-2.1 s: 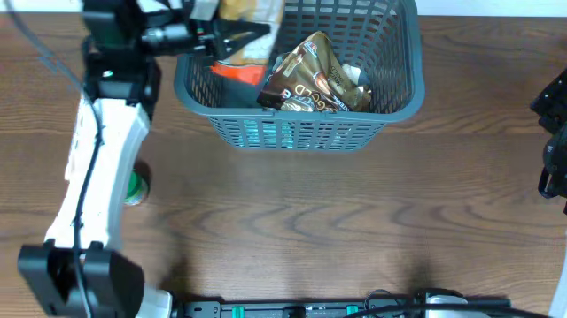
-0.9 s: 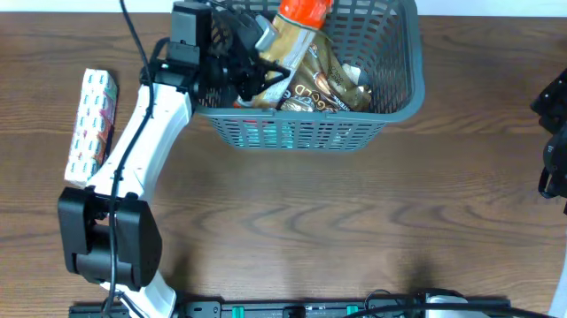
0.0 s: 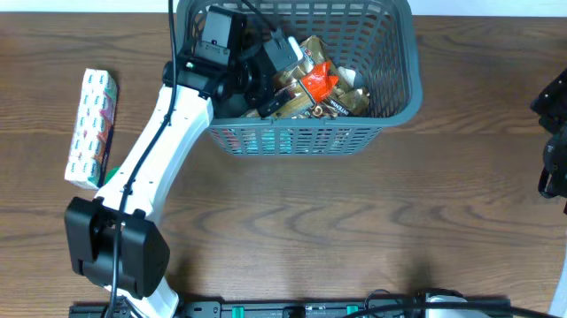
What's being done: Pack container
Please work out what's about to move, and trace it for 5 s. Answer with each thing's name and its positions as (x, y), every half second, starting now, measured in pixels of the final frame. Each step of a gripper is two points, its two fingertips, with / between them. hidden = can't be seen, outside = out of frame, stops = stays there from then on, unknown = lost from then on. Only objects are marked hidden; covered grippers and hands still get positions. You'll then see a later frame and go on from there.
multicoloured tissue multipack: (91, 129) (91, 129) (91, 129) (91, 129) (91, 129) (91, 129) (91, 129) (91, 128) (91, 128) (66, 103) (41, 78)
left gripper: (291, 95)/(271, 69) (250, 62)/(237, 35) (99, 78)/(96, 40) (92, 95)/(67, 79) (110, 102)/(73, 95) (120, 111)/(76, 106) (119, 112)/(77, 107) (115, 112)/(78, 107) (112, 112)/(80, 107) (87, 88)/(53, 84) (61, 65)/(27, 61)

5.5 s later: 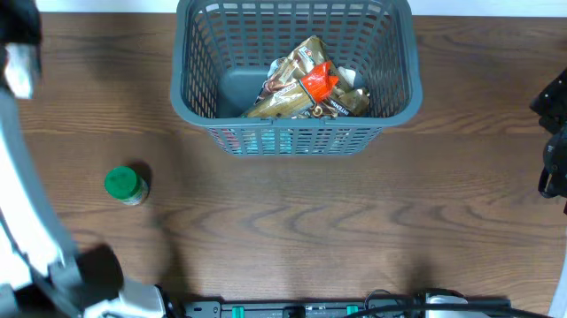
multicoloured tissue multipack: (18, 55) (75, 6) (278, 20) (305, 37) (277, 64) (268, 72) stops
left gripper: (37, 42)/(2, 40) (147, 19)/(103, 4) (275, 41)/(265, 5) (302, 56)/(293, 22) (289, 58)/(278, 22) (198, 74)/(182, 38) (148, 155)/(138, 117) (154, 160)/(114, 149) (145, 177)/(106, 174) (148, 178)/(105, 189) (152, 177)/(105, 199)

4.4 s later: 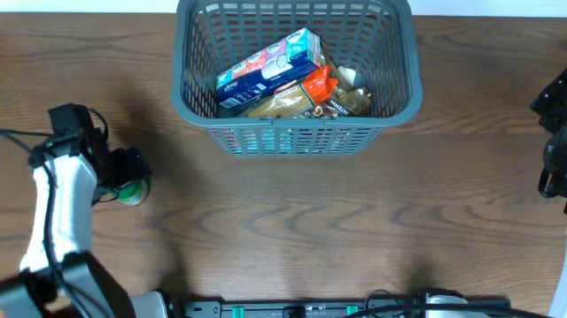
small jar with green lid: (127, 185) (127, 185) (127, 185) (130, 184) (151, 133) (178, 70) (204, 6) (268, 50) hidden (231, 102) (231, 102)
left gripper: (147, 178)/(105, 187) (151, 177)/(105, 198) (154, 177)/(105, 201) (144, 172)/(112, 197) (163, 130)/(136, 141) (190, 79)/(163, 71) (217, 28)/(190, 2) (282, 67)/(264, 37) (278, 72)/(260, 42) (285, 74)/(264, 26) (161, 62)/(152, 18)

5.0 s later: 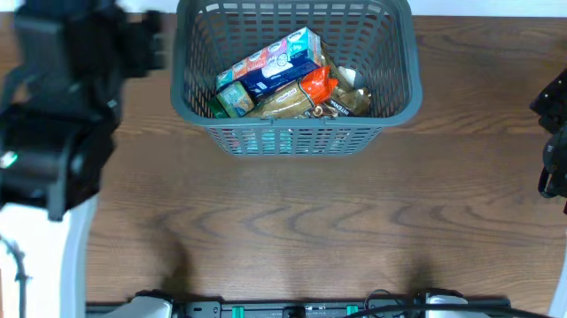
left gripper: (161, 62)/(152, 18) (144, 69)/(133, 21) (126, 76)/(113, 25) (111, 88)/(81, 63) (78, 105)/(13, 128) (113, 140)/(36, 176) (152, 170)/(74, 204) (166, 180)/(94, 209) (173, 180)/(104, 208) (174, 179)/(107, 206) (165, 180)/(108, 197)

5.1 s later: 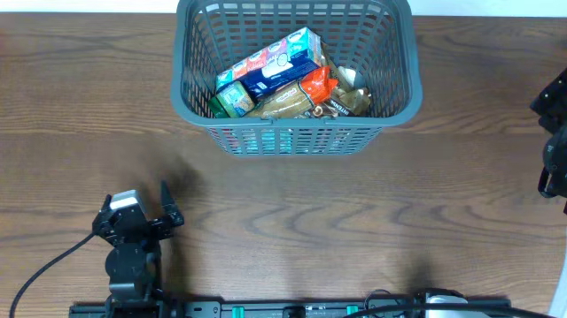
right gripper: outside outside outside outside outside (496, 130)/(562, 185) (446, 147)/(514, 184) (409, 162)/(477, 186) (396, 173)/(462, 191) (377, 187)/(440, 186) (360, 203)/(419, 180)

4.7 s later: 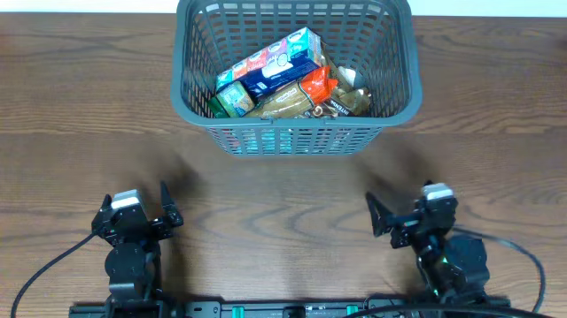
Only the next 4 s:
right gripper: (368, 193)/(429, 182) (355, 209)/(413, 179) (366, 200)/(427, 180) (377, 191)/(441, 181) (384, 187)/(448, 182) stops

